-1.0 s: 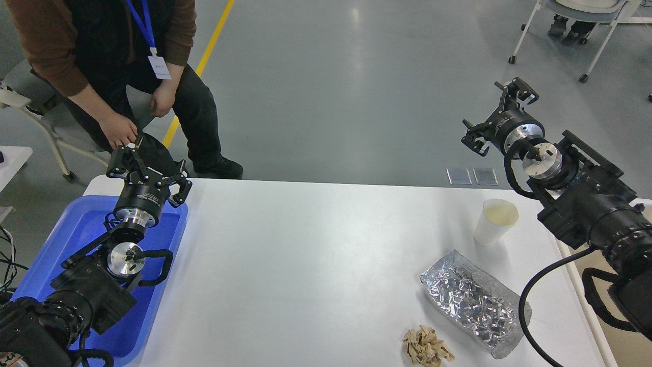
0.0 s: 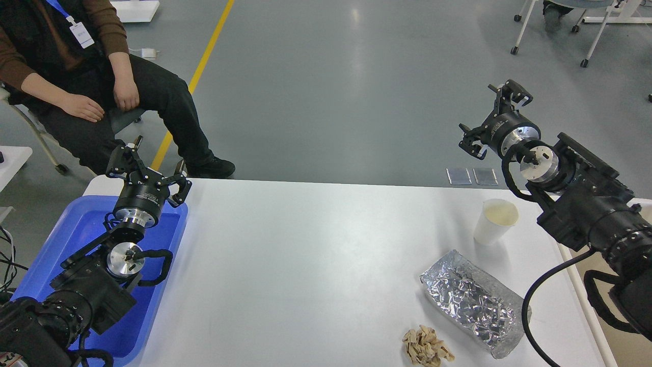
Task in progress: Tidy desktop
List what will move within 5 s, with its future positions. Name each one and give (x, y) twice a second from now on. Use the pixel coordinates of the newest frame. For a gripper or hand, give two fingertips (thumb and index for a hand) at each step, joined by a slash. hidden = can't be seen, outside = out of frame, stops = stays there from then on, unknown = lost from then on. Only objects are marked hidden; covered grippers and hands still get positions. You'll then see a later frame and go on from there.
hand on the left: (99, 106)/(103, 115) (18, 109)/(19, 118) (9, 100)/(6, 108) (12, 97)/(10, 105) (26, 83)/(24, 91) (73, 11)/(78, 19) outside outside outside outside outside
hand on the right: (116, 100)/(121, 110) (120, 47)/(127, 61) (118, 40)/(126, 47) (128, 42)/(139, 48) (135, 44)/(148, 52) (106, 46)/(113, 57) (127, 51)/(138, 60) (118, 52)/(127, 63) (87, 19)/(90, 30) outside outside
robot's right gripper: (498, 88)/(469, 123) (469, 77)/(458, 119) (456, 107)/(477, 133) (476, 146)/(510, 152) (492, 171)/(528, 172) (492, 192)/(528, 190) (490, 206)/(524, 198) (489, 208)/(523, 199) (492, 206)/(526, 196) (484, 208)/(519, 201) (486, 211)/(508, 207)

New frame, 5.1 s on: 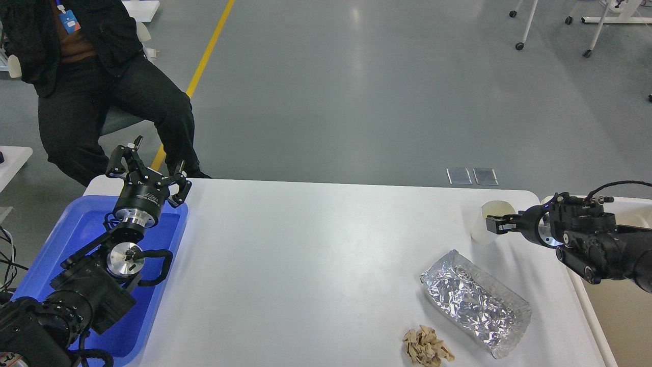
white paper cup: (493, 221) (493, 218) (494, 209) (519, 174) (605, 131) (647, 190) (627, 231) (627, 254) (591, 279) hidden hidden
robot's right gripper: (491, 210)/(502, 209) (500, 212)/(500, 212) (501, 198)/(501, 198) (528, 152)/(528, 152) (623, 125)/(623, 125) outside (647, 238)/(647, 238) (651, 259)/(651, 259) (647, 247)/outside (648, 191)/(634, 229) (586, 86)/(546, 119)

